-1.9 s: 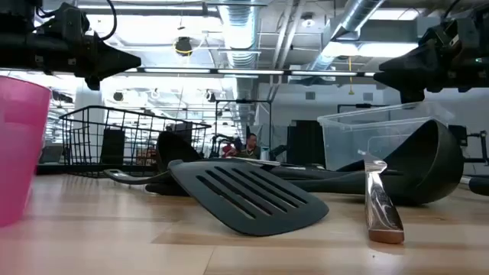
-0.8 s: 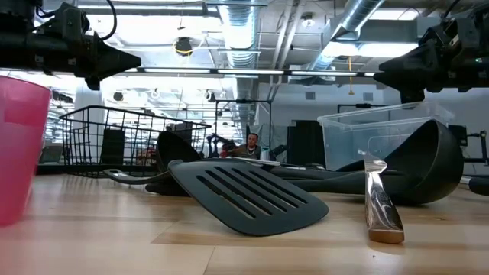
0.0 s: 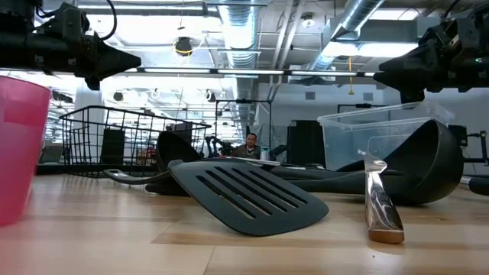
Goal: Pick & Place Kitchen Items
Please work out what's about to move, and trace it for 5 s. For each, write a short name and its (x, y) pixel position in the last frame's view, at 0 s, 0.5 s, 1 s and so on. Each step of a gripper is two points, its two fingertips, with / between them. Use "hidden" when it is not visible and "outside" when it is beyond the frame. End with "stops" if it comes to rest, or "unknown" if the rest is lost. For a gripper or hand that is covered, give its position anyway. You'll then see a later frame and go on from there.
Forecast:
robot's left gripper: (141, 62)/(141, 62) (141, 62)/(141, 62) (141, 60)/(141, 60) (141, 60)/(141, 60) (141, 57)/(141, 57) (141, 54)/(141, 53) (140, 50)/(140, 50) (139, 41)/(139, 41) (138, 38)/(138, 38) stops
robot's right gripper: (378, 68)/(373, 76) (378, 68)/(373, 76) (378, 68)/(373, 76) (378, 68)/(373, 76) (380, 42)/(375, 54) (381, 38)/(376, 52) (393, 9)/(385, 23) outside/(381, 9) (480, 21)/(482, 34) outside (465, 149)/(487, 147)

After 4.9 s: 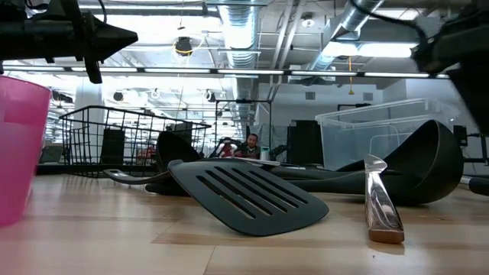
black spatula with steel neck: (455, 182) (456, 182) (464, 182) (427, 125) (397, 80) (397, 78) (397, 76) (397, 81) (413, 43) (425, 44) (419, 65)
robot's right gripper: (485, 138)/outside (423, 182)/(441, 176) (442, 194)/(453, 193) (435, 179)/(440, 178) (364, 69)/(367, 74) (355, 49)/(358, 51) (388, 75)/(391, 75) (387, 91)/(390, 90) (393, 53)/(397, 55) (420, 52)/(425, 55) (408, 82)/(413, 84)

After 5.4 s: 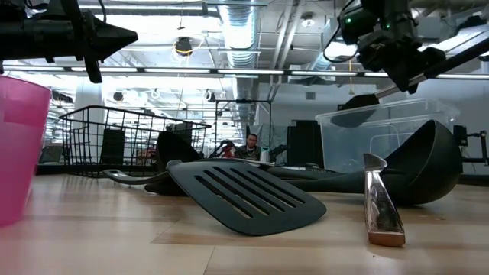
black spatula with steel neck: (414, 81) (416, 115) (418, 114) (419, 114) (419, 114) (406, 118) (399, 121) stops
clear plastic bin: (387, 140) (390, 140) (390, 140) (390, 140) (390, 140) (382, 141) (377, 142) stops
robot's right gripper: (405, 92)/(410, 93) (402, 95)/(414, 96) (382, 71)/(397, 76) (407, 14)/(417, 28) (479, 59)/(486, 62) (458, 114)/(463, 110) (443, 118)/(447, 114) (436, 87)/(444, 85) (360, 79)/(377, 90) (312, 123)/(327, 128) (309, 161)/(322, 161)

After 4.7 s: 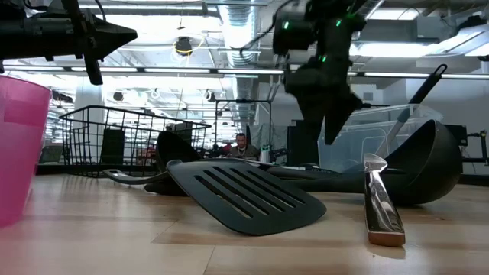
black serving spoon with thick handle: (312, 170) (312, 170) (312, 170) (317, 148) (318, 130) (307, 113) (293, 96) (279, 79) hidden hidden hidden
slim silver utensil: (248, 163) (248, 163) (248, 163) (241, 154) (242, 137) hidden hidden hidden hidden hidden hidden
robot's right gripper: (312, 141)/(326, 143) (309, 171)/(321, 170) (311, 181)/(314, 181) (296, 156)/(299, 156) (292, 133)/(295, 134) (297, 134)/(300, 133) (303, 134)/(306, 133) (276, 104)/(279, 105) outside outside outside

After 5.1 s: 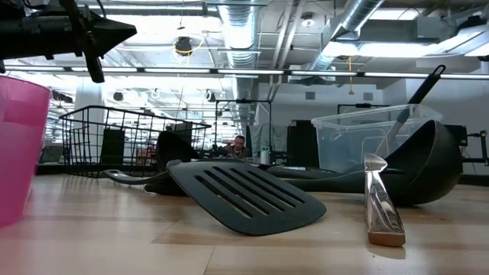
black serving spoon with thick handle: hidden (374, 2) (372, 32) (384, 63) (407, 79) (416, 88) (418, 93) (422, 109) stops
robot's left gripper: (137, 30)/(137, 30) (137, 29)/(137, 29) (137, 29)/(137, 29) (137, 29)/(137, 29) (137, 29)/(137, 29) (137, 29)/(137, 29) (137, 29)/(137, 29) (136, 28)/(136, 28) (136, 27)/(136, 26) (143, 5)/outside (213, 50)/(218, 25)
robot's right gripper: outside outside (355, 31)/(358, 29) (368, 72)/(370, 71) (388, 90)/(390, 89) (400, 101)/(402, 99) (399, 102)/(402, 100) (391, 99)/(398, 95) (351, 57)/(360, 58) (331, 5)/(337, 13) outside

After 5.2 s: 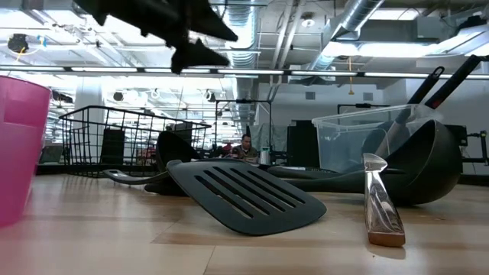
robot's left gripper: (230, 66)/(240, 46) (219, 109)/(234, 103) (213, 129)/(229, 129) (212, 132)/(227, 134) (208, 140)/(225, 142) (206, 149)/(222, 153) (204, 164)/(218, 168) (210, 169)/(212, 170) (219, 133)/(220, 133) (205, 38)/(206, 36) outside

